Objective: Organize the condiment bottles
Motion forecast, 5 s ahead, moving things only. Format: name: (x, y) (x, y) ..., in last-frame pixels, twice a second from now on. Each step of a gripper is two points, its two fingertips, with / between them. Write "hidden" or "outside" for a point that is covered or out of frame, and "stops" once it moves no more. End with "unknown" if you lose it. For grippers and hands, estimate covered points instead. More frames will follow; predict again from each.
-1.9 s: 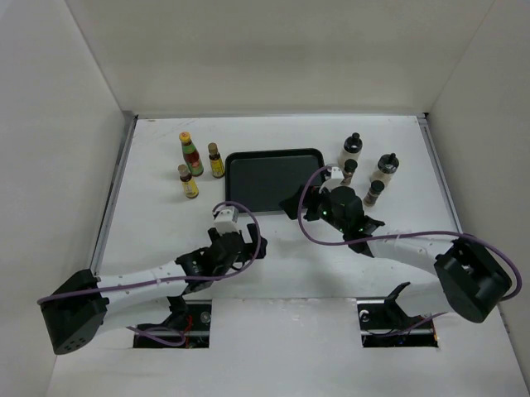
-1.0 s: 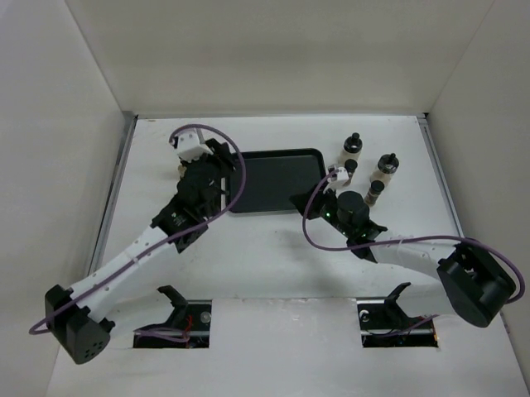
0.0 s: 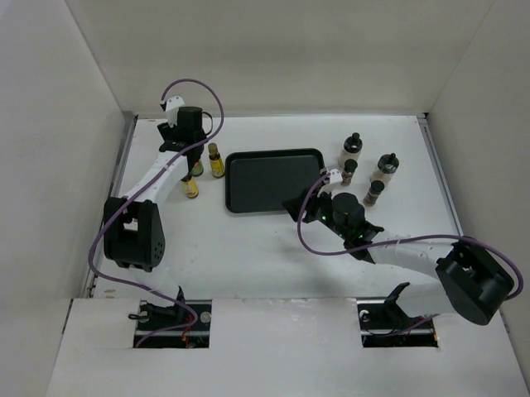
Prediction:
red sauce bottle with green label: (191, 155) (191, 155) hidden (243, 131) (242, 142) (241, 149) stops
robot's left gripper: (177, 144)/(193, 137) (178, 140)/(187, 136) (163, 94)/(173, 90) (226, 96)/(237, 95) (233, 125)/(242, 124) (234, 131)/(243, 130) (220, 131)/(246, 127) (201, 143)/(218, 138) (203, 145)/(217, 141) (207, 147)/(214, 145) (216, 149)/(224, 147)

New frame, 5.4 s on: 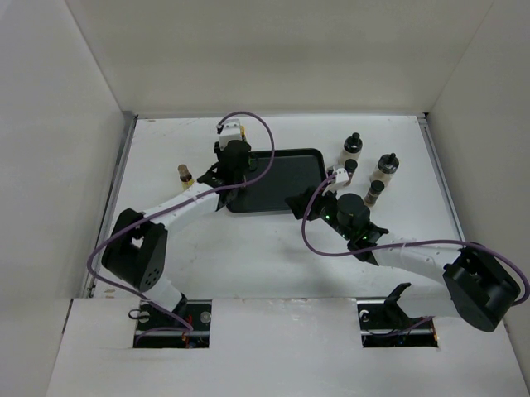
small yellow-label bottle: (188, 182) hidden hidden hidden hidden hidden (251, 157) (263, 170) hidden hidden hidden
robot's left gripper: (232, 158)/(239, 157) (233, 163)/(250, 161) (204, 150)/(225, 144) (173, 167)/(192, 158) (176, 169)/(183, 165) (179, 152)/(187, 148) (233, 133)/(242, 131) (254, 152)/(263, 151) (260, 170)/(268, 170) (254, 173)/(281, 172) (233, 174)/(261, 171)
robot's right gripper: (286, 198)/(299, 195) (286, 198)/(299, 194) (286, 197)/(299, 193) (286, 197)/(299, 193) (286, 196)/(300, 192) (286, 196)/(300, 192) (293, 194)/(307, 191) (311, 186)/(325, 185) (316, 185)/(330, 185) (316, 185)/(330, 185) (326, 173)/(329, 174)

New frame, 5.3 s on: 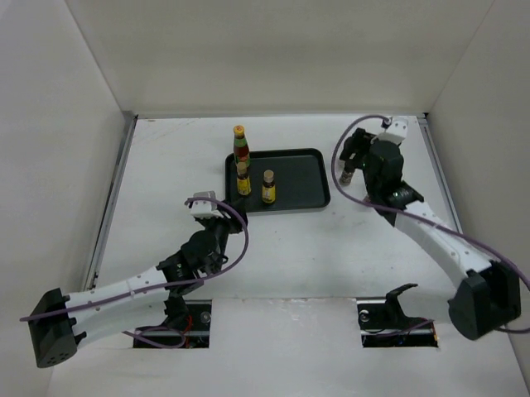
white shaker with black cap: (350, 151) (350, 151) (350, 151) (329, 144) (284, 132) (274, 152) (272, 157) stops
beige shaker with black cap: hidden (384, 170) (384, 170) (384, 170) (384, 170) (384, 170) (384, 170) hidden (384, 170) (384, 169) (360, 145)
robot's left gripper: (227, 199)/(241, 198) (198, 218)/(226, 210) (196, 208)/(220, 198) (197, 208)/(221, 197) (197, 207)/(220, 196) (198, 207)/(220, 196) (198, 207)/(220, 196) (198, 207)/(221, 196) (200, 208)/(223, 197) stops
robot's right gripper: (347, 141)/(369, 147) (344, 131)/(370, 136) (340, 141)/(364, 146) (347, 138)/(365, 140) (282, 123)/(300, 122) (269, 143)/(286, 142) (262, 143)/(284, 143) (347, 125)/(372, 136) (376, 158)/(401, 170) (382, 158)/(399, 166) (370, 116)/(389, 122)

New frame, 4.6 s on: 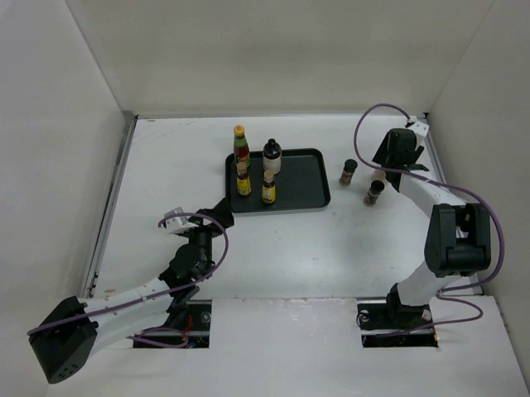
beige shaker with black cap: (384, 169) (343, 143) (305, 146) (305, 158) (305, 158) (305, 158) (305, 158) hidden (305, 158) stops
small dark spice jar: (348, 172) (348, 172) (348, 172) hidden hidden hidden (313, 172) (289, 191) stops
small dark spice jar: (373, 193) (373, 193) (373, 193) (373, 193) hidden hidden hidden (373, 193) (373, 193) (367, 189) (344, 184)
robot's left gripper: (201, 208)/(224, 198) (202, 209)/(226, 198) (202, 208)/(226, 198) (203, 209)/(226, 199) (204, 209)/(228, 200) (205, 211)/(230, 201) (206, 211)/(231, 202) stops
robot's right gripper: (384, 155)/(401, 163) (341, 110)/(361, 114) (297, 143)/(314, 143) (297, 146)/(321, 146) (342, 148)/(368, 154) (347, 161)/(359, 164) (296, 167)/(309, 167) (280, 182)/(301, 180) (350, 158)/(376, 166) (370, 183)/(385, 188) (334, 163)/(346, 165)

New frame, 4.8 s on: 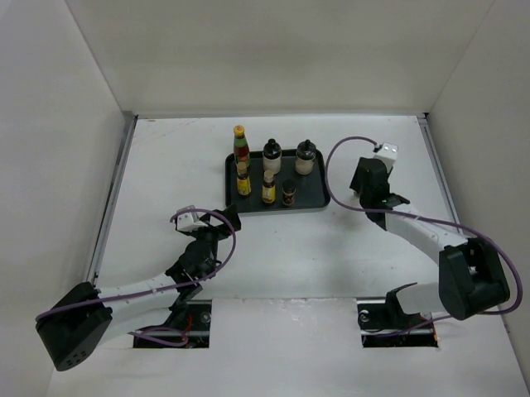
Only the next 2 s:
small dark spice jar: (361, 185) (314, 182) stops
robot's left gripper: (208, 212)/(233, 203) (209, 212)/(234, 204) (211, 213)/(236, 206) (213, 215)/(239, 209) (176, 216)/(200, 198)
robot's right gripper: (359, 176)/(372, 179) (311, 171)/(323, 172) (303, 179)/(328, 180) (335, 163)/(362, 170) (355, 200)/(377, 215)

